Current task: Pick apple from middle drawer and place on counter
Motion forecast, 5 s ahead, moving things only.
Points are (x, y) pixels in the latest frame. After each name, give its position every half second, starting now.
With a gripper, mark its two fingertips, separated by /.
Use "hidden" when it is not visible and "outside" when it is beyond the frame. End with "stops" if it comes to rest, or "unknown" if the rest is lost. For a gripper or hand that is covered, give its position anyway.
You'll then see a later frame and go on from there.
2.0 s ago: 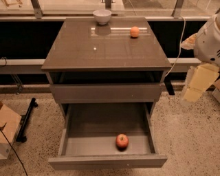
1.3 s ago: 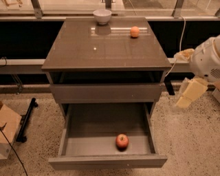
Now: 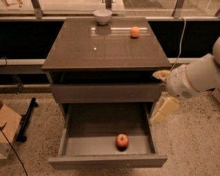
robot gripper with yellow fingers: (153, 123)/(154, 75) (143, 126)/(147, 84) (137, 127)/(144, 84) (131, 127)/(140, 85) (125, 131)/(135, 91) (120, 136)/(130, 98) (117, 138)/(126, 103) (114, 140)/(124, 107) (113, 141)/(123, 110) (112, 142)/(122, 112) (111, 143)/(122, 116)

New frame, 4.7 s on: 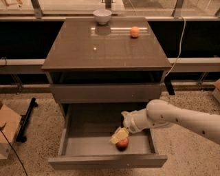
red apple: (122, 141) (122, 141) (122, 141) (122, 141) (122, 141) (122, 141) (122, 141) (123, 135) (125, 126) (128, 112) (136, 90)
robot gripper with yellow fingers: (112, 142)/(122, 113) (110, 144)/(122, 117) (111, 146)/(123, 121) (112, 147)/(125, 125) (114, 148)/(126, 129) (115, 146)/(124, 133) (117, 145)/(122, 134) (117, 139)/(122, 128) (119, 131)/(123, 119) (123, 120)/(125, 105) (131, 100)/(131, 83)

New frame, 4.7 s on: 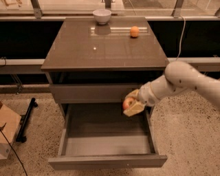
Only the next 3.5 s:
red apple: (131, 105) (138, 84) (142, 67) (140, 64) (137, 59) (132, 52) (127, 46) (126, 46)
robot gripper with yellow fingers: (125, 113)/(126, 98) (132, 94)/(132, 76) (136, 77)/(136, 58) (134, 74)/(135, 55) (130, 68)/(132, 50) (124, 59)/(128, 43) (118, 51)/(124, 36) (117, 50)/(123, 37)

